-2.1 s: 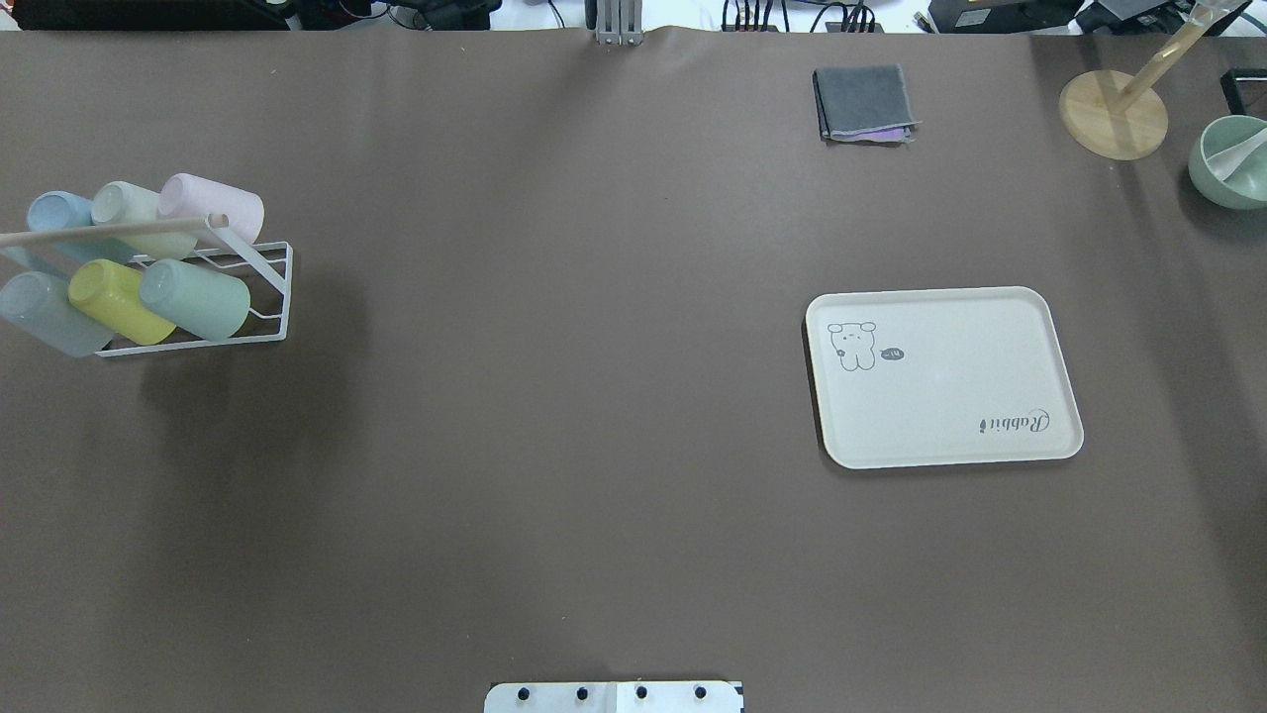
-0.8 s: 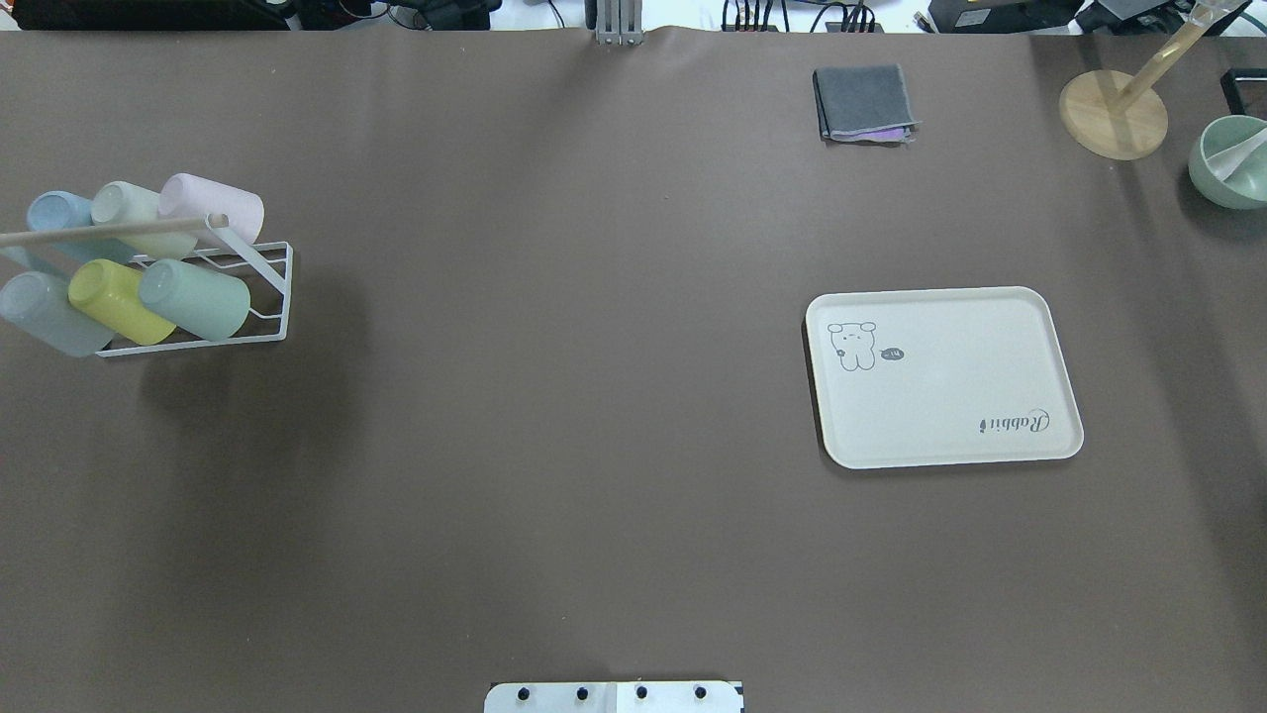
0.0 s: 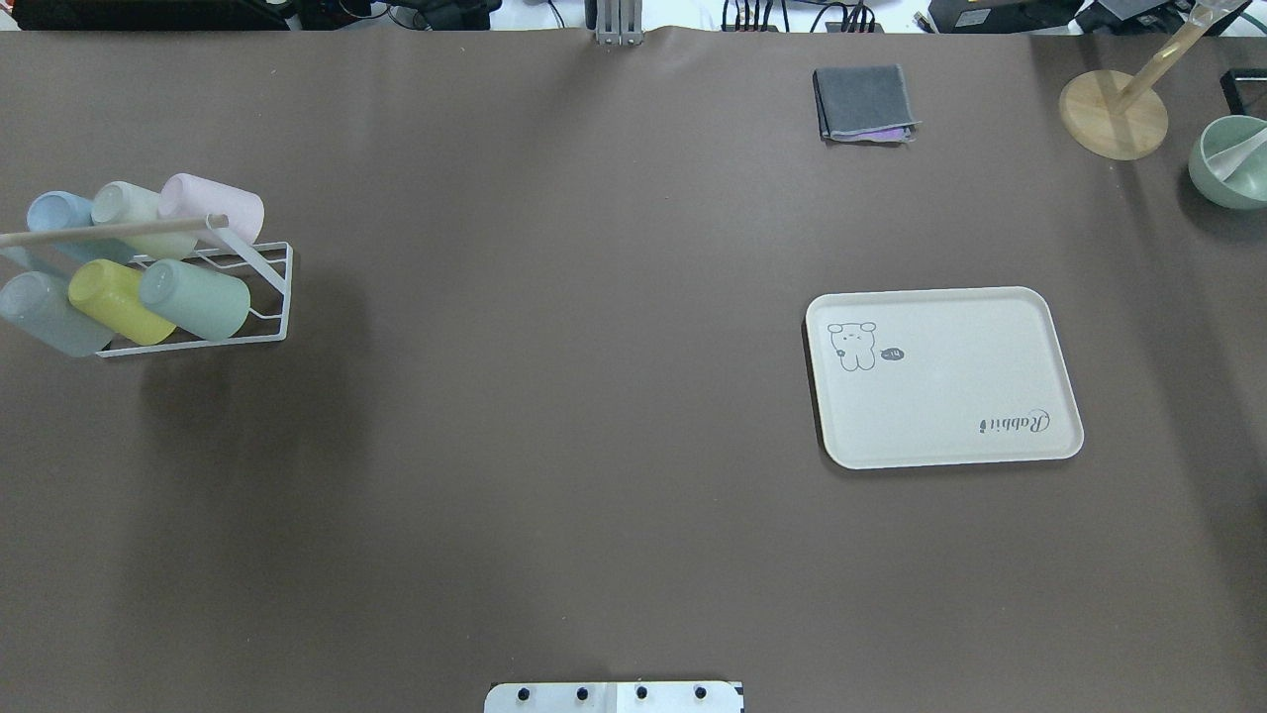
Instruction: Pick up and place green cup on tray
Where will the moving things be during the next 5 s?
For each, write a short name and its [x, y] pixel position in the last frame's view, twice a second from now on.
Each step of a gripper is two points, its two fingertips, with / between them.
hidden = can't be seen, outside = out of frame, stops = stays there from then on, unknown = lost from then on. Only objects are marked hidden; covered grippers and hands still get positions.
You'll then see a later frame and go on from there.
robot's left gripper: outside outside/[61, 211] [180, 169]/[251, 216] [251, 195]/[288, 273] [233, 230]/[228, 316] [229, 238]/[200, 319] [236, 244]/[205, 321] [229, 243]/[197, 317] [223, 236]/[188, 305] [225, 230]/[186, 297] [208, 237]/[170, 304]
robot's right gripper: outside outside outside outside [1174, 304]/[1242, 297] [1084, 327]/[1148, 326] [1036, 338]/[1096, 339] [1013, 356]/[1072, 356] [1019, 362]/[1070, 362] [1027, 366]/[1067, 365] [1034, 365]/[1060, 365]

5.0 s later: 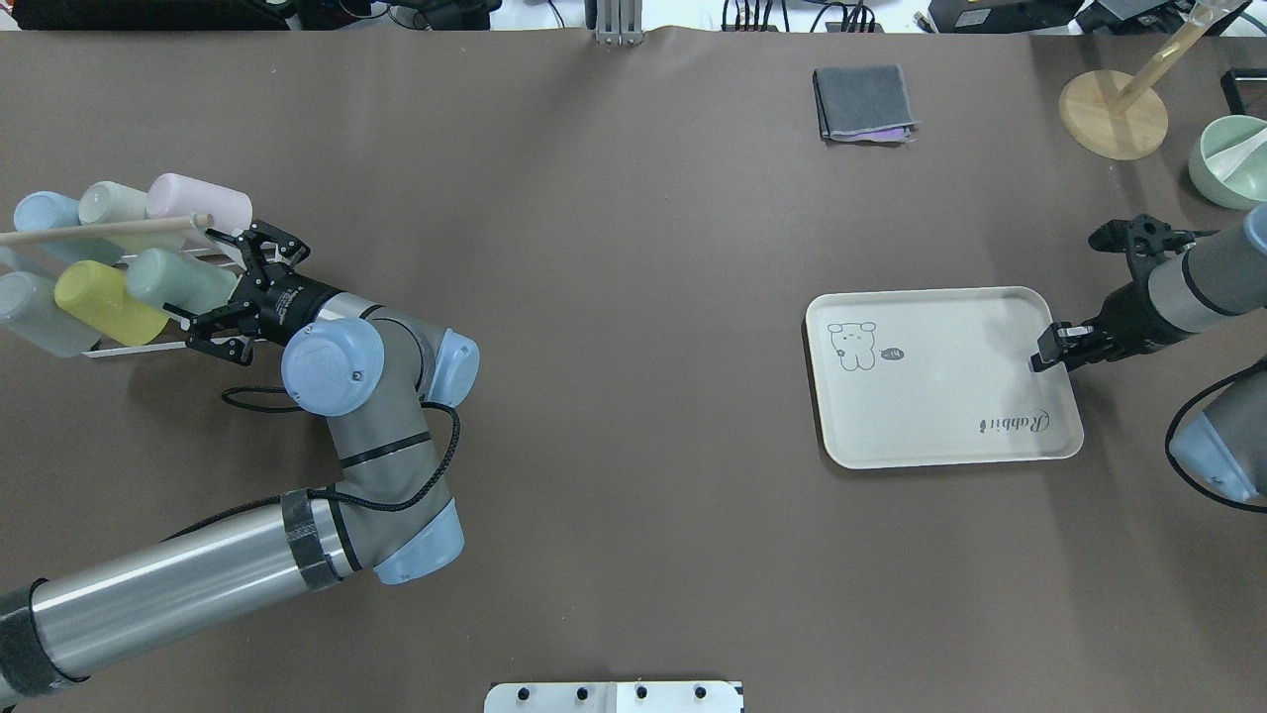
mint green cup: [182, 285] [172, 294] [170, 297] stops
white rabbit tray: [942, 376] [938, 370] [944, 331] [922, 296] [854, 279] [768, 269] [696, 265] [649, 267] [628, 271] [607, 275] [604, 279]
robot's left gripper: [208, 237]/[169, 304] [202, 255]/[168, 323] [195, 271]/[164, 340] [186, 269]/[155, 336] [201, 261]/[166, 326] [187, 298]/[150, 363] [193, 310]/[155, 375] [202, 294]/[158, 359] [190, 284]/[143, 348] stops
robot's right gripper: [1034, 364]/[1060, 364] [1051, 359]/[1053, 359] [1061, 317]/[1063, 317] [1044, 288]/[1047, 288] [980, 261]/[982, 261] [885, 253]/[888, 253] [811, 244]/[814, 244] [766, 251]/[769, 251] [740, 251]/[743, 252] [727, 264]/[730, 265] [720, 268]/[730, 269]

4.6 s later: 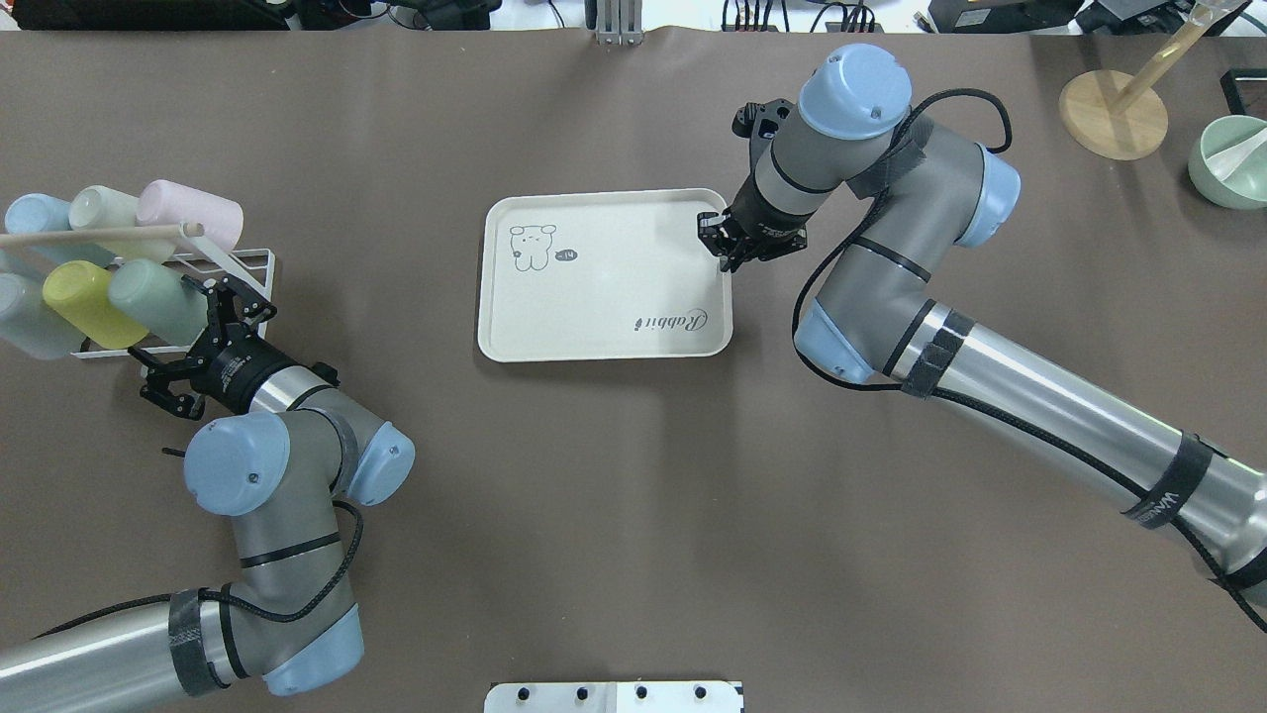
mint green cup: [160, 301] [161, 301] [162, 301] [159, 300] [152, 296] [140, 287] [141, 285] [209, 319] [318, 338] [470, 340] [557, 305]
robot's left gripper: [185, 281]/[136, 346] [185, 281]/[136, 346] [192, 270]/[141, 333] [185, 267]/[134, 329] [173, 271]/[136, 318] [163, 262]/[125, 311] [143, 246]/[101, 299] [181, 266]/[140, 324] [310, 329]/[304, 393] [441, 361]/[481, 401] [549, 306]/[602, 320]
robot's right gripper: [726, 266]/[729, 266] [715, 267]/[734, 269] [698, 253]/[759, 260] [699, 243]/[765, 250] [714, 214]/[781, 222] [777, 179]/[851, 187] [843, 152]/[924, 159] [987, 123]/[1080, 119] [1188, 120]/outside outside outside

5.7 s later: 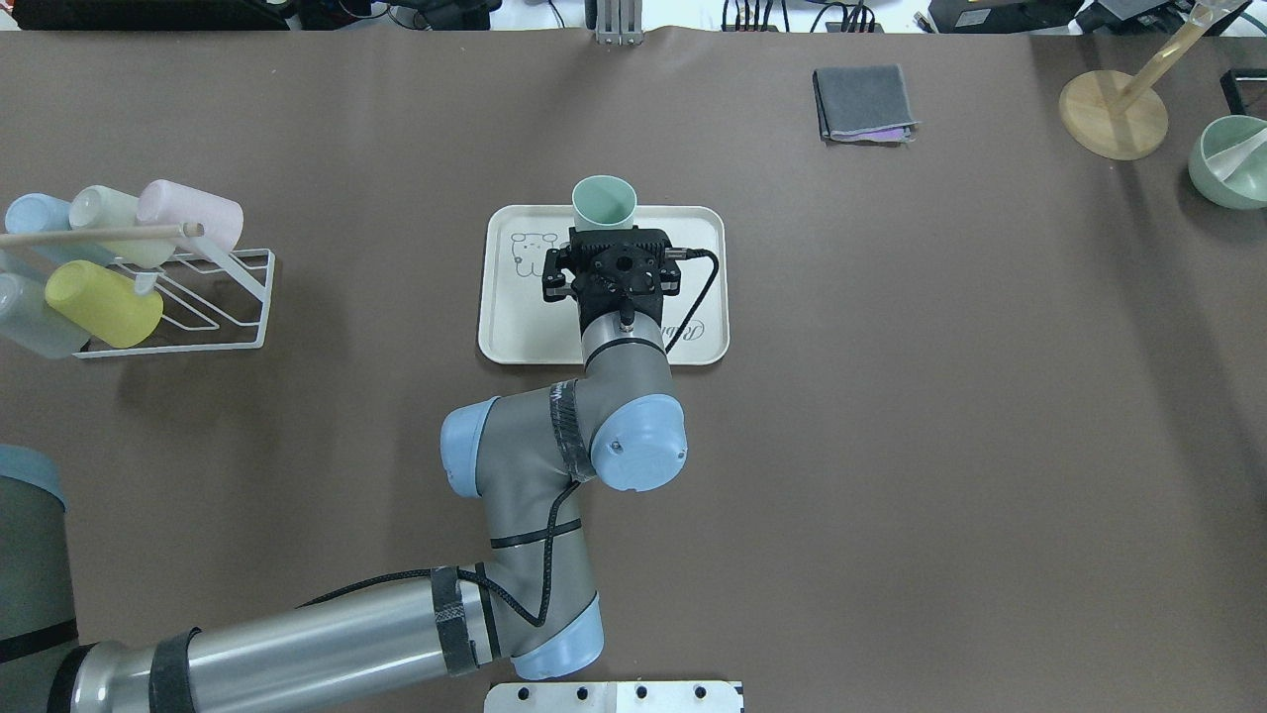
mint green cup: [604, 214] [599, 219] [596, 224] [598, 232] [599, 240] [601, 248] [604, 259] [604, 267] stops
robot's left gripper: [577, 232]/[632, 230] [574, 237]/[626, 232] [571, 238]/[622, 232] [571, 247]/[622, 242] [574, 256]/[624, 251] [578, 261]/[628, 256] [579, 268]/[635, 262] [580, 264]/[651, 257] [577, 230]/[653, 226] [567, 183]/[647, 192] [521, 136]/[596, 168]

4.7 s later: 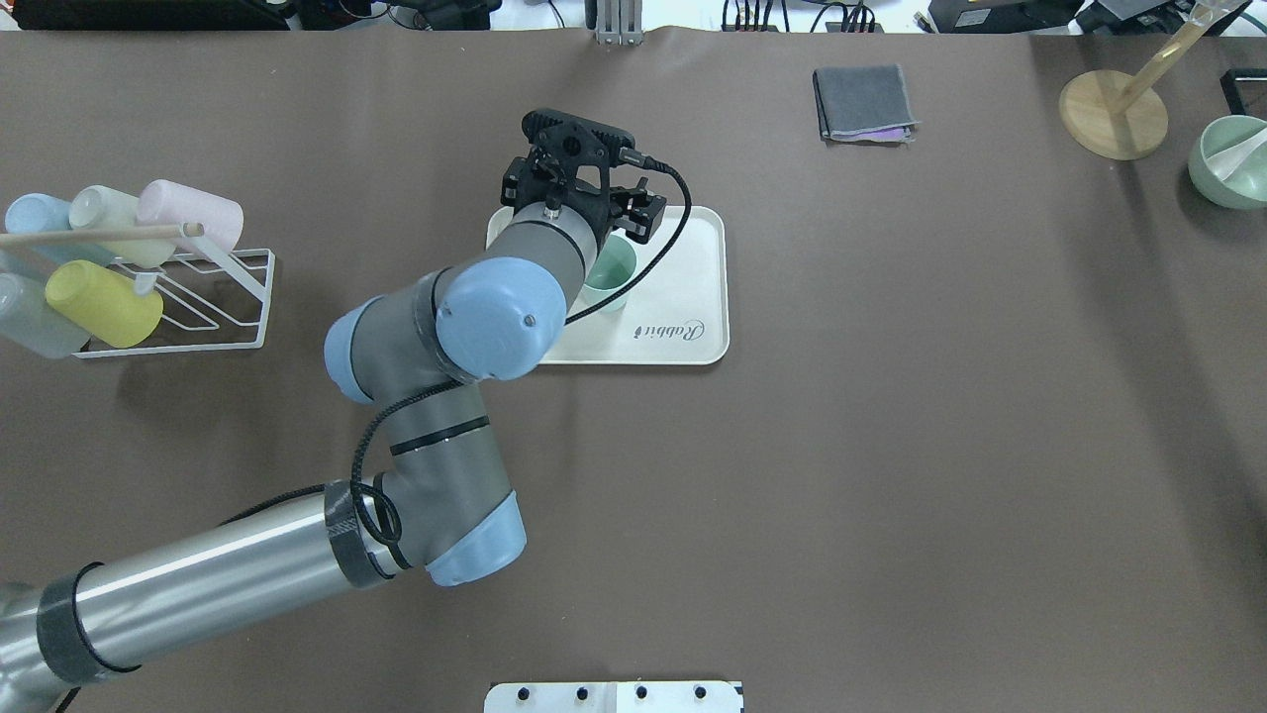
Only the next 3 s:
robot's left gripper: [560, 158]/[638, 182] [437, 120]/[512, 148] [153, 90]/[231, 116] outside outside outside outside

